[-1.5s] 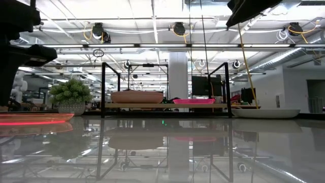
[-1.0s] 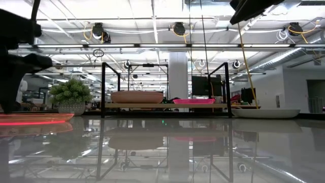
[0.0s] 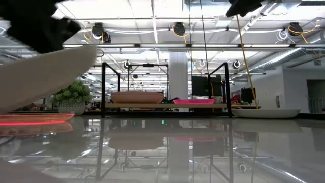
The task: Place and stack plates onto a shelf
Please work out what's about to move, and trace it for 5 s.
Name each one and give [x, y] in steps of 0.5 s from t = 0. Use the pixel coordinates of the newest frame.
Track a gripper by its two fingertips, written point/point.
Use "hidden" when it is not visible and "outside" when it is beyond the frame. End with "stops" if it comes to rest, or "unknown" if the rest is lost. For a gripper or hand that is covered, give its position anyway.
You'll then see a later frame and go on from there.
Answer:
beige plate: [33, 81] [87, 60] [141, 38] [154, 33] [162, 37] [169, 39] [179, 39] [190, 38] [196, 39] [201, 45] [210, 57]
robot's left gripper: [66, 67]/[65, 67] [122, 24]/[122, 24] [128, 20]/[128, 20] [128, 23]/[128, 23] [138, 23]/[138, 24] [139, 22]/[139, 22] [139, 15]/[146, 14] outside outside [166, 6]/[160, 25] [177, 36]/[170, 52]
robot's right gripper: [232, 16]/[226, 21] [212, 17]/[212, 19] [199, 14]/[202, 14] [195, 16]/[199, 16] [196, 30]/[200, 30] [200, 35]/[201, 35] [206, 27]/[206, 27] [215, 40]/[215, 40] [215, 42]/[215, 42] [218, 53]/[218, 53] [227, 61]/[227, 61]

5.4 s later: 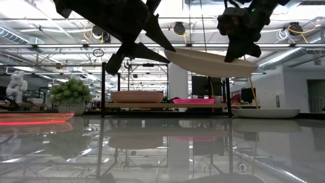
beige plate: [211, 63] [209, 58] [210, 50] [207, 45] [179, 24] [158, 39] [148, 54] [139, 67] [138, 74] [137, 77] [139, 80]
robot's left gripper: [174, 53]/[169, 62] [173, 60]/[171, 64] [174, 59]/[171, 62] [173, 54]/[171, 58] [166, 32]/[165, 35] [153, 39]/[153, 41] [152, 49]/[152, 50] [144, 62]/[144, 63] [139, 69]/[139, 70] [138, 71]/[138, 73] [138, 75]/[138, 76]
robot's right gripper: [226, 66]/[226, 66] [221, 65]/[222, 65] [196, 38]/[200, 47] outside/[207, 5] outside outside outside outside stops

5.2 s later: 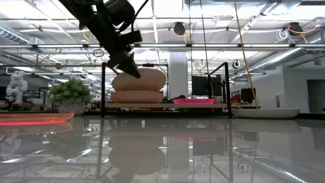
beige plate: [139, 82] [138, 86] [137, 90] stops
robot's left gripper: [139, 77]/[139, 78] [139, 76]/[138, 79] [140, 74]/[140, 77] [145, 68]/[146, 68] [138, 47]/[134, 43] [127, 37]/[122, 28] [123, 15]/[116, 0] [125, 11]/outside [125, 12]/outside stops
robot's right gripper: outside outside outside outside outside [292, 5]/[272, 30] outside outside outside outside outside

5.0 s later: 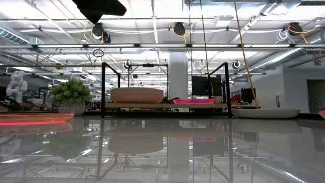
translucent orange plate: [323, 114] [300, 95] [256, 82] [211, 70] [177, 61] [181, 70] [185, 78] [188, 84] [190, 88] stops
robot's left gripper: [125, 12]/outside [118, 26]/[109, 17] [110, 32]/[103, 27] [98, 52]/[92, 49] [101, 56]/[95, 53] [114, 63]/[112, 61] [118, 68]/[117, 68] stops
robot's right gripper: outside outside [264, 61]/[264, 61] [211, 59]/[211, 59] [185, 56]/[185, 56] [185, 63]/[185, 63] [188, 71]/[188, 71] [193, 82]/[193, 82] stops

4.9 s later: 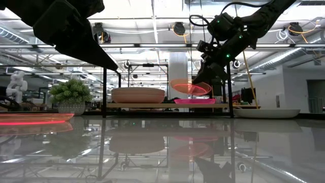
translucent orange plate: [190, 87] [191, 92] [194, 99] stops
white plate: [266, 113] [266, 113] [266, 113] [266, 113] [266, 113] [266, 113] [266, 113] [267, 114] [270, 112] [272, 106] [250, 84]
robot's left gripper: [117, 69]/[117, 68] [117, 69]/[116, 69] [117, 69]/[116, 69] [117, 69]/[116, 69] [116, 70]/[115, 68] [116, 70]/[115, 67] [115, 70]/[114, 67] [112, 68]/[111, 64] [112, 68]/[111, 64] [113, 68]/[111, 65] [122, 55]/[120, 51]
robot's right gripper: [194, 84]/[194, 84] [194, 85]/[194, 84] [196, 87]/[195, 85] [194, 70]/[194, 69] [224, 75]/[222, 75] [249, 91]/[250, 89] [257, 104]/[257, 100] [267, 119]/[266, 114] [276, 119]/[276, 118] [277, 107]/[277, 107] [271, 74]/[271, 74]

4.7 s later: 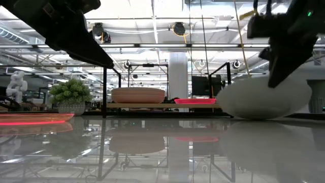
white plate: [264, 98] [241, 74] [225, 65] [217, 65] [208, 58] [201, 52] [199, 54] [193, 53] [184, 48] [178, 44] [166, 52]
robot's left gripper: [114, 67]/[112, 64] [126, 53]/[125, 49] [145, 26]/[143, 21] [158, 23]/[152, 18] [161, 24]/[158, 25] [164, 43]/[157, 45] [171, 42]/[166, 44] [164, 44]/[163, 45] [165, 44]/[164, 44] [159, 40]/[159, 40] [163, 46]/[163, 47]
robot's right gripper: [271, 91]/[271, 91] [265, 66]/[265, 66] [255, 58]/[255, 58] [247, 55]/[247, 55] [242, 54]/[242, 54] [232, 42]/[232, 42] [237, 53]/[237, 53] [229, 42]/[226, 43] outside outside outside

